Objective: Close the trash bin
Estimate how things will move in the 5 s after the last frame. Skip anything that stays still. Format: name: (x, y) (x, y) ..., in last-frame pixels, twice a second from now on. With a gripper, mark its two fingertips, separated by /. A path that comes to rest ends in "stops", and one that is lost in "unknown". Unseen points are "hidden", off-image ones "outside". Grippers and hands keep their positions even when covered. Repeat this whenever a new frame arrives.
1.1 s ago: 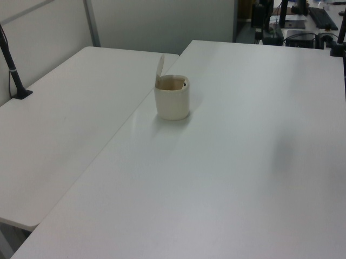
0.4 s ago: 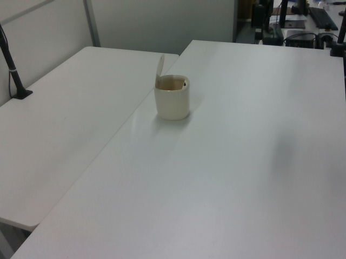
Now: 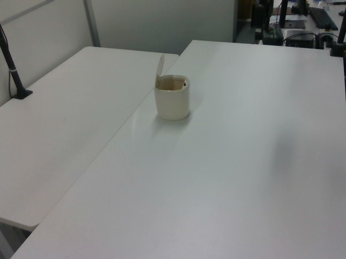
cream trash bin lid: (160, 71) (160, 71) (160, 71) (160, 71) (160, 71) (160, 71) (160, 71) (161, 71) (165, 74) (168, 78) (170, 81)
gripper: (265, 30)/(258, 39) (256, 35)/(250, 42) (214, 37)/(213, 37) (178, 38)/(178, 38) (162, 43)/(162, 43) (158, 51)/(158, 51) (157, 55)/(157, 55) (158, 55)/(157, 55) (167, 61)/(167, 61) (176, 70)/(176, 70) (177, 76)/(177, 76)

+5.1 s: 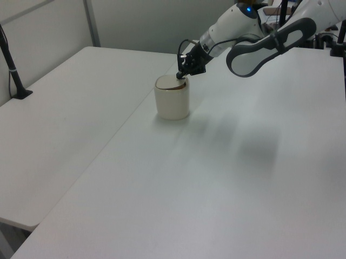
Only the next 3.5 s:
gripper: (178, 77)/(178, 77) (180, 81)/(180, 81) (193, 55)/(193, 54) (242, 31)/(231, 30) (278, 27)/(257, 30) (272, 26)/(265, 33) (259, 28)/(253, 36) (258, 29)/(252, 36)

